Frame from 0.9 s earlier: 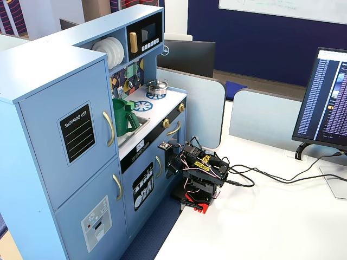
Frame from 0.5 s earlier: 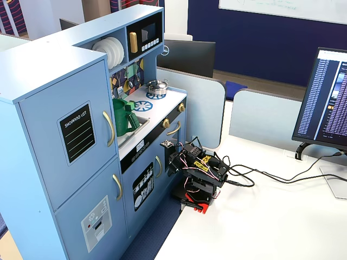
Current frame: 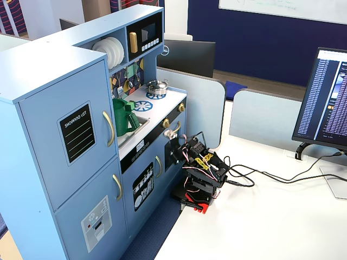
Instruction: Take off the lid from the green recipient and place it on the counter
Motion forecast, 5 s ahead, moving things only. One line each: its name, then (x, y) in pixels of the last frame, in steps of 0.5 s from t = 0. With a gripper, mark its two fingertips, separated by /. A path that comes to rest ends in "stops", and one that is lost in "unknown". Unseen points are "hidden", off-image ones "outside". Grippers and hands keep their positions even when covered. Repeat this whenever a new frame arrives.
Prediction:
green lid: (121, 104) (121, 104) (121, 104) (121, 104) (121, 104) (126, 101) (134, 95) (142, 88) (146, 98) (150, 109) (150, 110)
black robot gripper: (169, 160)/(169, 157) (147, 129)/(152, 124) (139, 122)/(146, 115) (131, 115)/(139, 106) (124, 111)/(133, 102) (128, 106)/(135, 97) (137, 99)/(143, 91) (147, 92)/(152, 84) (152, 101)/(156, 95) (154, 110)/(159, 106) (153, 111)/(160, 107)

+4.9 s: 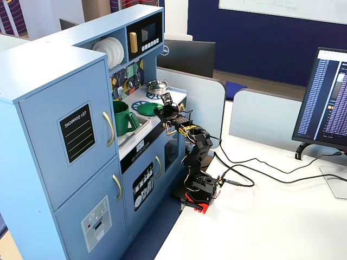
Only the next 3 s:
black robot gripper: (154, 110)/(159, 107) (150, 112)/(162, 107) (153, 129)/(163, 125) (156, 147)/(164, 142) (162, 163)/(165, 160) (166, 177)/(166, 174) (166, 181)/(165, 179)

